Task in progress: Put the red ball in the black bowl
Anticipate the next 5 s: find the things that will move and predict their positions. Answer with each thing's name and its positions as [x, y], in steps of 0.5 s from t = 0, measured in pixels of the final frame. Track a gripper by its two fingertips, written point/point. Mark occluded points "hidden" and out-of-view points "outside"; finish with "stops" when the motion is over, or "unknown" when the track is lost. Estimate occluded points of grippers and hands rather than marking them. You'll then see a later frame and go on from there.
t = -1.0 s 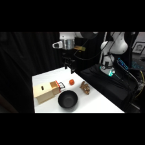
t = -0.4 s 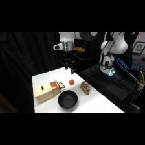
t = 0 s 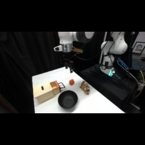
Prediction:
red ball: [72, 82] [72, 82] [72, 82] [72, 82] [72, 82] [72, 82] [72, 82] [72, 82] [72, 82] [71, 80] [71, 77]
gripper: [67, 68]/[71, 72] [68, 69]/[71, 73] [70, 71]/[73, 75] [71, 73]/[73, 77] [71, 75]/[73, 79] [71, 77]/[73, 81] [72, 79]/[74, 83] [72, 81]/[73, 84] [72, 81]/[72, 82] [72, 80]/[72, 80] [72, 76]/[72, 76]

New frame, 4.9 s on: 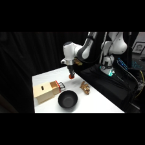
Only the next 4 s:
red ball: [71, 77] [71, 77] [70, 78] [67, 82] [67, 89] [67, 94] [68, 100] [68, 102] [68, 102]
gripper: [72, 77]/[72, 77] [72, 76]/[72, 76] [70, 77]/[71, 78] [67, 82]/[68, 82] [67, 87]/[68, 88] [68, 94]/[68, 94] [67, 95]/[69, 99] [65, 91]/[70, 98] [65, 83]/[71, 90]

